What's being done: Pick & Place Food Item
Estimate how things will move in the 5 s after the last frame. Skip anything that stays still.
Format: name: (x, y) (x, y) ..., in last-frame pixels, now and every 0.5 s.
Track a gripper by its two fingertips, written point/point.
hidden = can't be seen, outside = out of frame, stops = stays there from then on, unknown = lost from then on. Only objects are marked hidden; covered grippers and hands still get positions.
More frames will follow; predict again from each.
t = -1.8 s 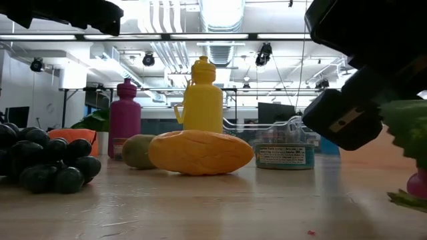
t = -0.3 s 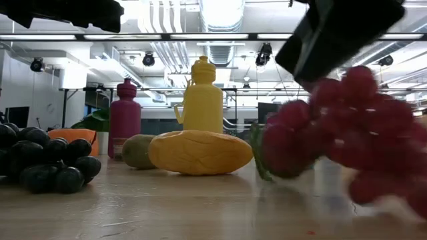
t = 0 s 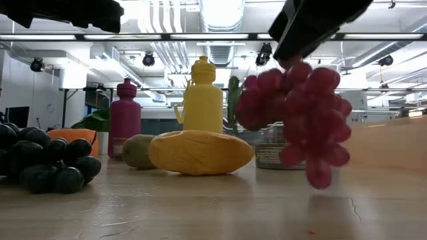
red grape bunch: (298, 116) (283, 98) (283, 76) (281, 54) (268, 40) (258, 55) (261, 68) (265, 81) (267, 101) (269, 123) (275, 133)
robot's right gripper: (282, 57)/(282, 57) (274, 47)/(273, 47) (269, 31)/(268, 32) (270, 23)/(270, 23) (261, 15)/(261, 15) (256, 40)/(257, 39) (266, 58)/(266, 58) (263, 65)/(263, 65) (260, 87)/(260, 87) (265, 105)/(265, 105) (275, 119)/(275, 119)

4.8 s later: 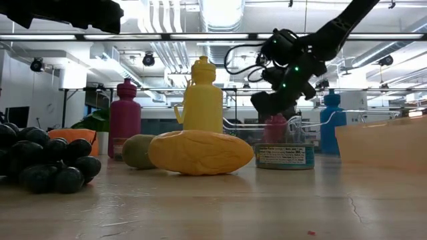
red grape bunch: (275, 132) (276, 134) (277, 136) (278, 138) (278, 139) stops

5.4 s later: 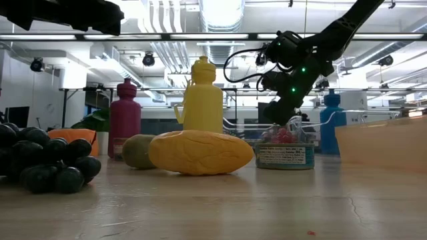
robot's left gripper: (123, 15)/(123, 15) (123, 15)/(123, 15) (123, 15)/(123, 15) (124, 15)/(123, 14) (130, 23)/(130, 22) (130, 23)/(130, 23) (131, 23)/(130, 23) (131, 23)/(130, 23) (128, 32)/(127, 32) (126, 35)/(126, 35) (126, 35)/(126, 35)
robot's right gripper: (274, 120)/(278, 116) (274, 120)/(278, 116) (274, 120)/(277, 117) (271, 107)/(273, 106) (259, 72)/(261, 71) (253, 49)/(254, 49) (254, 37)/(254, 37) (255, 40)/(255, 40) (256, 37)/(256, 37) (257, 39)/(257, 39) (275, 64)/(274, 64)

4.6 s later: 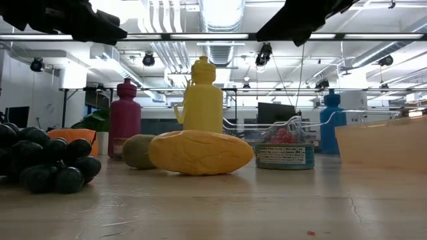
teal tuna can: (285, 156) (285, 156) (285, 156) (285, 156) (285, 156) (284, 156) (285, 156) (287, 156) (289, 153) (294, 155) (296, 153)
robot's right gripper: (257, 39)/(257, 39) (277, 71)/(277, 71) (286, 112)/(286, 112) (297, 127)/(297, 127) (293, 130)/(293, 130) (295, 143)/(295, 143) (296, 143)/(296, 143) (297, 144)/(297, 144) (301, 145)/(301, 145) stops

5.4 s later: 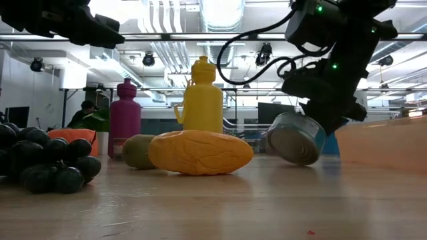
teal tuna can: (297, 139) (302, 137) (301, 144) (300, 150) (300, 156) (300, 156) (300, 156) (300, 156) (300, 155) (301, 151) (302, 142)
robot's right gripper: (307, 150)/(307, 150) (312, 154)/(312, 154) (317, 156)/(317, 156) (315, 156)/(315, 156) (311, 156)/(311, 156) (297, 136)/(297, 136) (295, 131)/(295, 131) (300, 137)/(301, 137) (303, 140)/(303, 141) (303, 146)/(303, 146) (305, 146)/(305, 146)

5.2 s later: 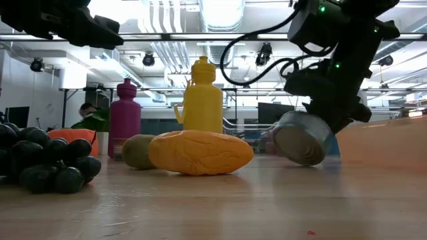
teal tuna can: (303, 138) (302, 138) (304, 138) (305, 138) (305, 138) (305, 139) (307, 139) (309, 139) (310, 139) (313, 139) (316, 139)
robot's right gripper: (310, 151)/(311, 151) (314, 156)/(314, 156) (319, 160)/(319, 160) (319, 160)/(319, 160) (326, 164)/(326, 164) (326, 164)/(326, 164) (326, 162)/(326, 162) (324, 157)/(324, 157) (327, 143)/(327, 143) (324, 120)/(324, 120) (327, 93)/(327, 93)

